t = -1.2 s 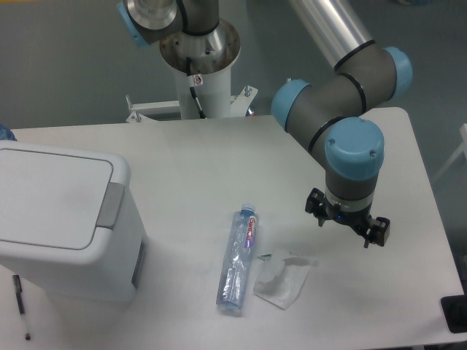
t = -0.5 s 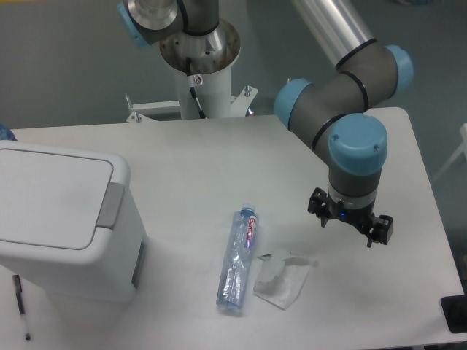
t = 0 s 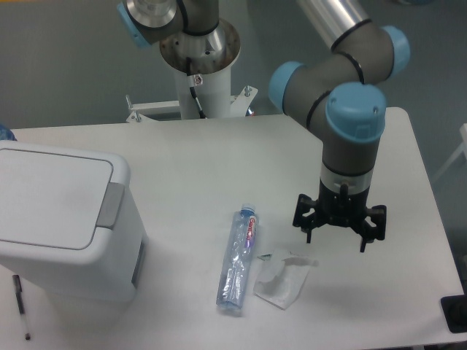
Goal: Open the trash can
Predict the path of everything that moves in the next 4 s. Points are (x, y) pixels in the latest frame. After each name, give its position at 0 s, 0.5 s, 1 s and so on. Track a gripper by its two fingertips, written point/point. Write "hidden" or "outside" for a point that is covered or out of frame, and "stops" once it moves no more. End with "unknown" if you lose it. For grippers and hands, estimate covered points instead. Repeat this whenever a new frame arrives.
white trash can lid: (50, 198) (50, 198) (50, 198) (50, 198) (50, 198) (28, 175) (1, 146) hidden hidden
gripper: (361, 244)/(313, 236) (302, 256)/(249, 246) (219, 230)/(164, 214) (182, 225)/(128, 204) (171, 228)/(119, 207) (172, 229)/(120, 208) (170, 233)/(119, 212) (190, 237)/(138, 217) (334, 244)/(284, 233)

